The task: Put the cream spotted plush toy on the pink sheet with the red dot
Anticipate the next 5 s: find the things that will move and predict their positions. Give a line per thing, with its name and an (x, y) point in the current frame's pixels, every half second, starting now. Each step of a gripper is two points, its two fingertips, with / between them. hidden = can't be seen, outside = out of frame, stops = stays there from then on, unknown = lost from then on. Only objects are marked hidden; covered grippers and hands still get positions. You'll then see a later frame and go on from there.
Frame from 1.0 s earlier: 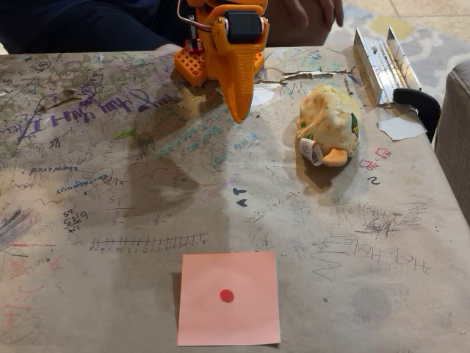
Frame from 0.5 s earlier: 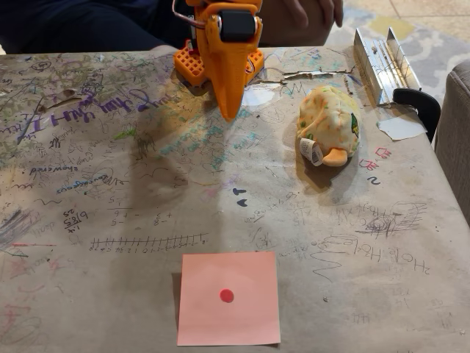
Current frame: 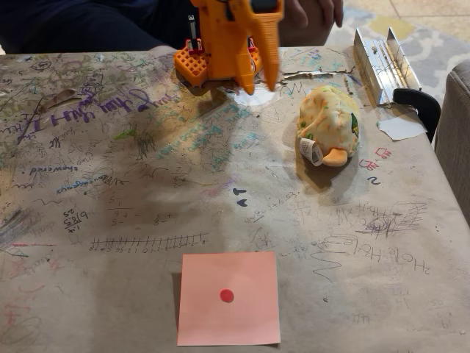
cream spotted plush toy: (328, 125) (333, 124) (338, 122) (328, 113) (309, 87) (289, 61) (278, 46) hidden (175, 4) (182, 72) (193, 186)
orange robot gripper: (250, 94)/(272, 90) (284, 104)/(331, 110) (295, 99)/(349, 105) (292, 80)/(345, 80) (279, 68)/(322, 64) (266, 56)/(299, 48) (258, 49)/(285, 38) outside outside outside outside

